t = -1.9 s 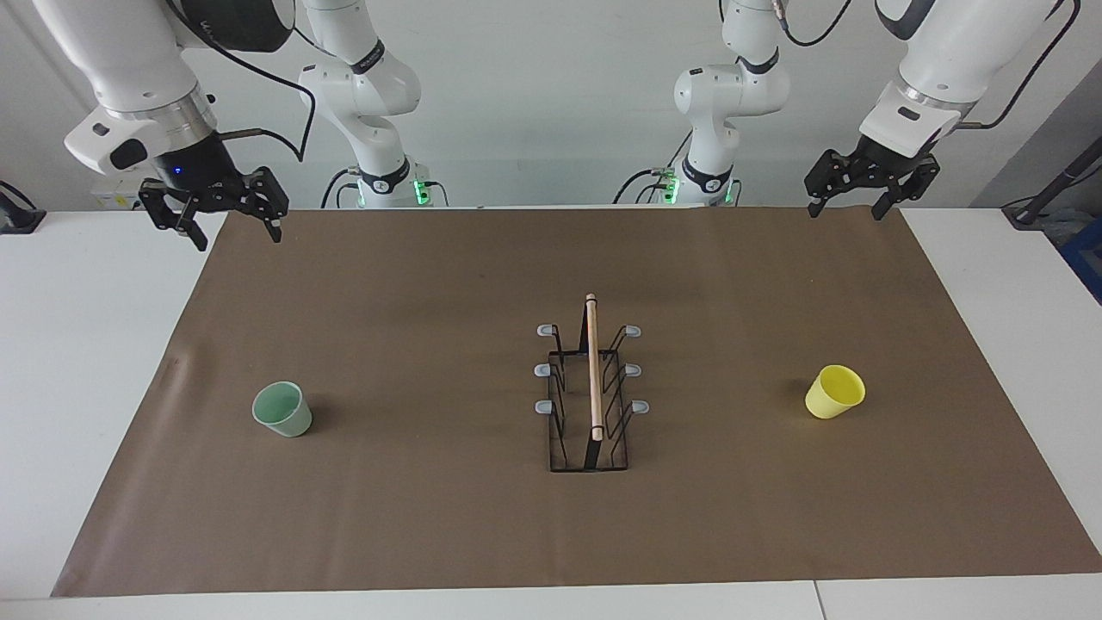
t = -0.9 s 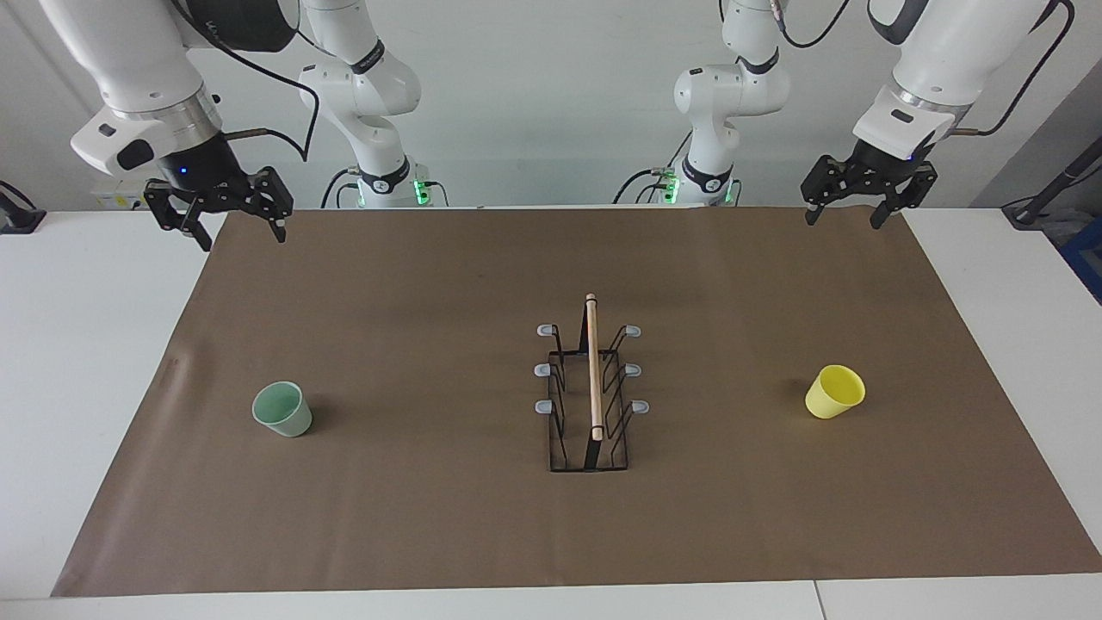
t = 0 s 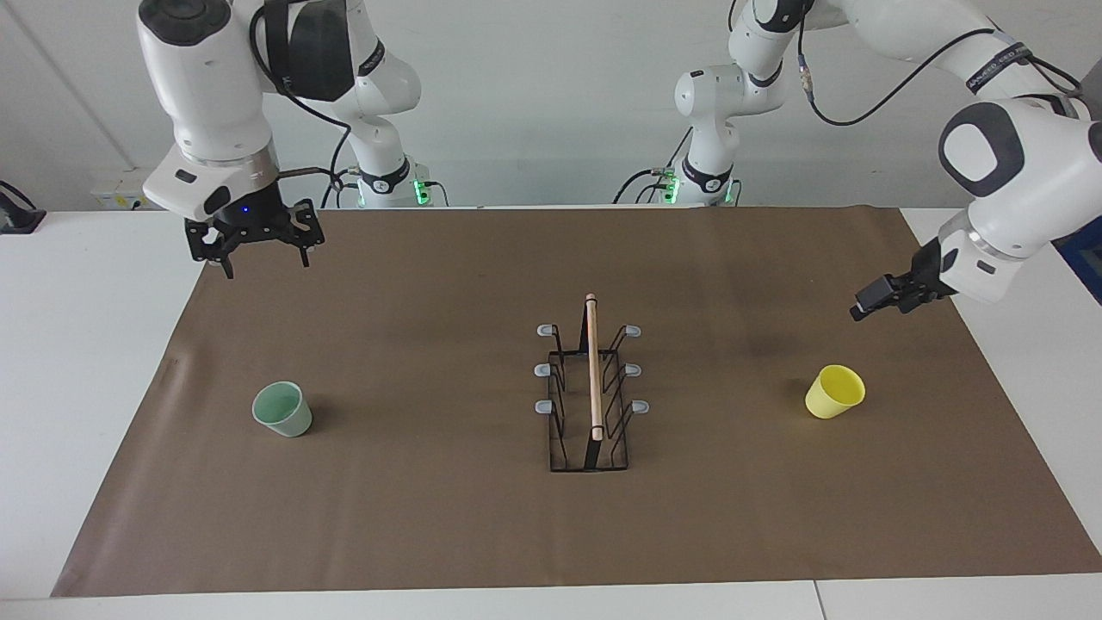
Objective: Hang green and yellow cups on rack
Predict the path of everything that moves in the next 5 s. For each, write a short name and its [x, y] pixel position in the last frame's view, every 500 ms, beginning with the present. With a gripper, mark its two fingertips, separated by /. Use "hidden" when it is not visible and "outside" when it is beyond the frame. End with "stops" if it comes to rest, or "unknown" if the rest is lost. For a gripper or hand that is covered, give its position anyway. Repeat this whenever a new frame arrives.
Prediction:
robot's left gripper: [864, 318]/[905, 309] [901, 352]/[903, 322] [911, 396]/[880, 353] [913, 409]/[874, 368] [885, 407]/[849, 368] [872, 406]/[836, 369] [863, 410]/[826, 374] [859, 416]/[820, 381] [856, 423]/[815, 389] [848, 428]/[807, 394] [837, 426]/[808, 402]
robot's right gripper: [235, 278]/[304, 267] [227, 298]/[275, 264] [265, 331]/[288, 292] [316, 396]/[318, 353] [354, 419]/[352, 378] [347, 424]/[345, 385] [341, 426]/[335, 388] [323, 429]/[316, 391] [308, 436]/[300, 399] [290, 442]/[283, 406] [282, 443]/[275, 407]

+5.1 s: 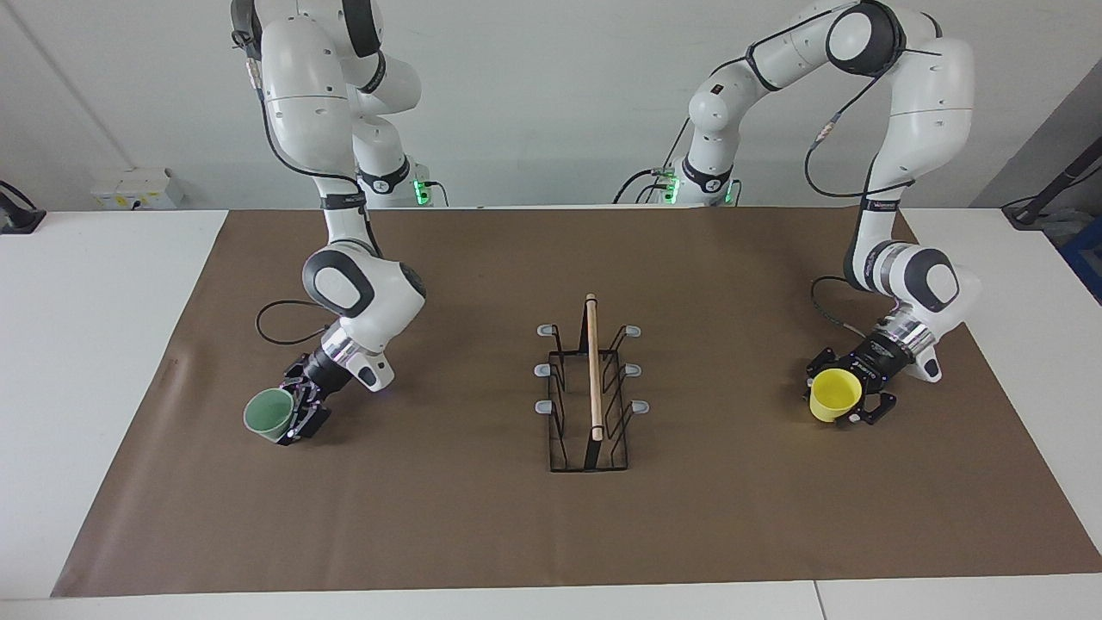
green cup: [274, 415] [270, 415] [267, 414] [279, 405] [324, 394] [357, 382] [423, 348] [472, 320] [500, 306] [535, 295] [550, 304]
yellow cup: [835, 394] [843, 391] [812, 353] [778, 315] [752, 287] [750, 282] [785, 278] [821, 276] [846, 272] [857, 270] [866, 269]
robot's left gripper: [839, 426]/[810, 403] [853, 422]/[823, 400] [823, 382]/[801, 365] [785, 348]/[777, 330] [755, 318]/[756, 297] [755, 309]/[759, 284] [796, 306]/[802, 278] [831, 305]/[838, 276] [858, 302]/[866, 271] [870, 300]/[877, 269] [881, 297]/[888, 265]
robot's right gripper: [280, 444]/[274, 408] [273, 444]/[267, 414] [272, 444]/[267, 418] [273, 432]/[273, 405] [321, 419]/[330, 393] [371, 397]/[392, 371] [431, 371]/[458, 343] [468, 346]/[497, 314] [496, 335]/[521, 298] [529, 323]/[557, 290] [547, 329]/[574, 299]

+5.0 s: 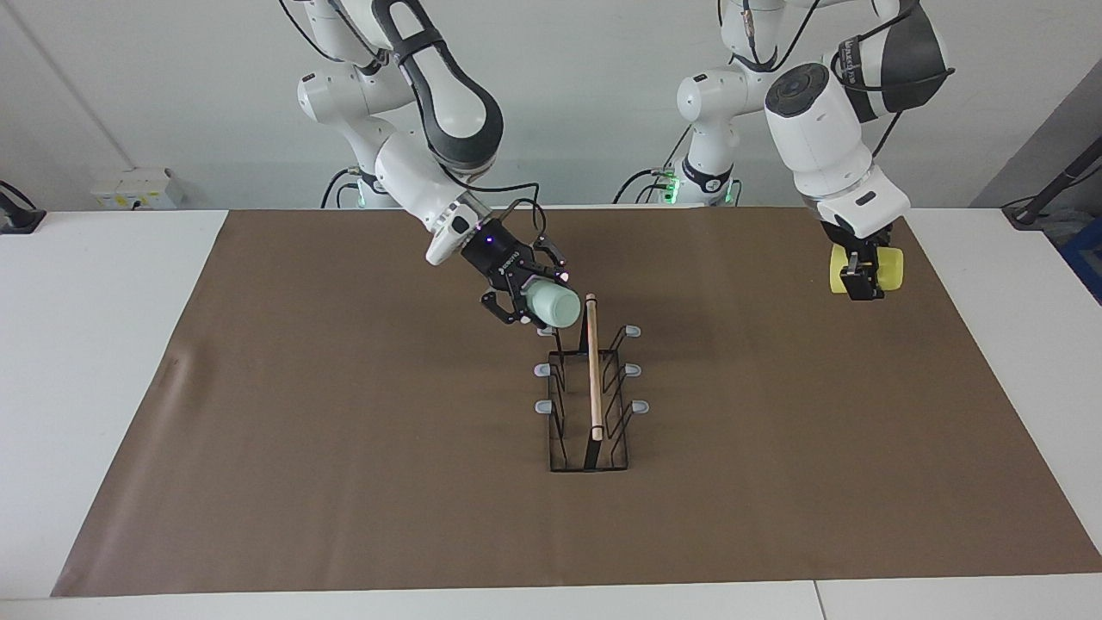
green cup: [549, 303] [557, 313] [567, 316] [576, 318] [568, 334] [561, 334] [554, 328] [551, 327] [555, 337] [548, 343] [546, 343]
yellow cup: [866, 269] [863, 269] [863, 269] [864, 269] [863, 269] [863, 270] [861, 270] [826, 282] [799, 287] [775, 289] [747, 296]
robot's left gripper: [881, 297]/[888, 265] [877, 297]/[885, 265] [878, 297]/[886, 265] [879, 297]/[887, 265] [878, 297]/[887, 265] [878, 298]/[885, 266] [877, 298]/[884, 266] [847, 310]/[852, 279] [815, 315]/[822, 285] [798, 316]/[805, 287] [755, 323]/[765, 296]
robot's right gripper: [547, 328]/[573, 298] [559, 339]/[585, 310] [570, 342]/[595, 312] [575, 344]/[601, 314] [564, 359]/[590, 331] [556, 357]/[581, 330] [550, 348]/[576, 322] [548, 347]/[572, 321] [542, 349]/[573, 316] [543, 344]/[580, 307] [500, 364]/[539, 328]

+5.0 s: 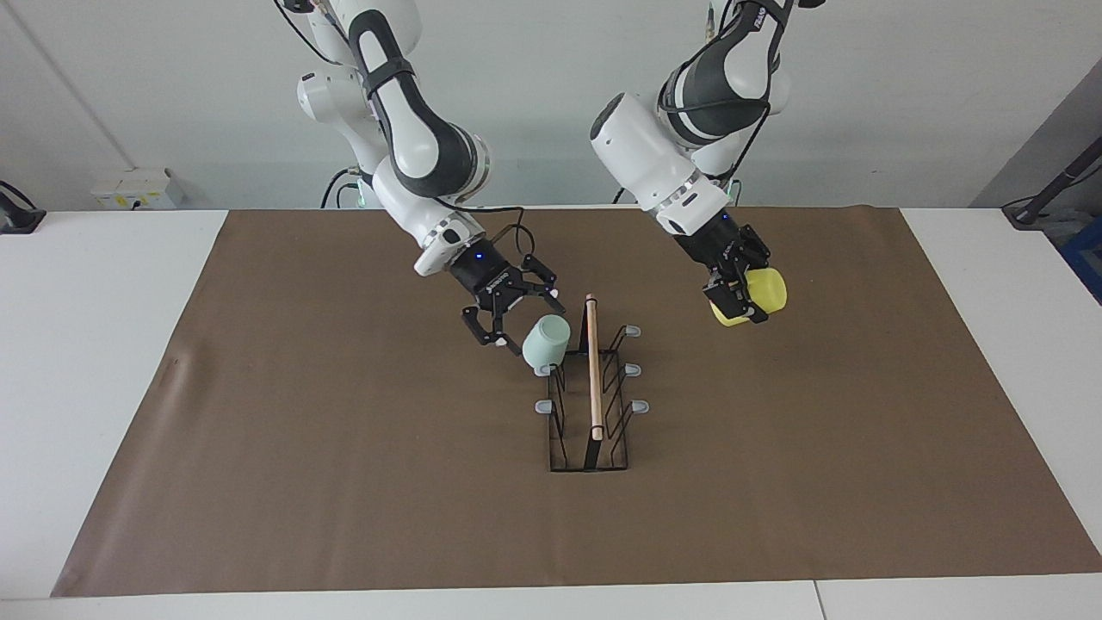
yellow cup: [749, 294] [702, 316] [665, 307] [656, 307] [654, 307] [642, 307] [639, 310] [637, 312] [633, 318] [628, 335] [624, 345]
robot's left gripper: [757, 323]/[767, 296] [722, 339]/[732, 312] [679, 328]/[692, 301] [672, 329]/[685, 303] [670, 329]/[683, 303] [657, 328]/[670, 303] [654, 332]/[668, 307] [648, 336]/[663, 311] [647, 339]/[661, 315] [640, 339]/[660, 306] [668, 347]/[684, 311]
robot's right gripper: [503, 363]/[543, 327] [446, 387]/[477, 352] [400, 386]/[413, 349] [393, 349]/[396, 307] [393, 306]/[413, 260] [392, 281]/[429, 240] [357, 286]/[403, 250] [325, 279]/[383, 255] [302, 253]/[364, 237] stops

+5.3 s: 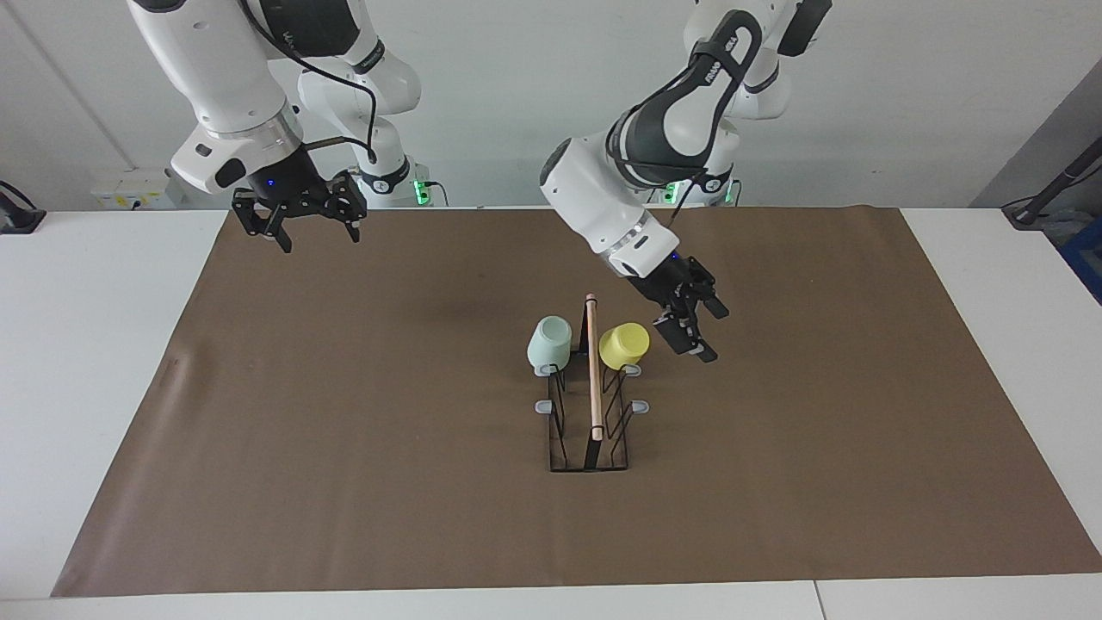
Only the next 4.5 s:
robot's left gripper: [716, 357]/[725, 318] [756, 378]/[767, 335] [766, 385]/[794, 347] [797, 372]/[841, 353] [820, 281]/[875, 276] [834, 211]/[893, 211] [819, 210]/[877, 211] stops
robot's right gripper: [291, 248]/[354, 238] [285, 248]/[348, 239] [287, 248]/[350, 238] [268, 233]/[332, 225] [224, 233]/[288, 230] stops

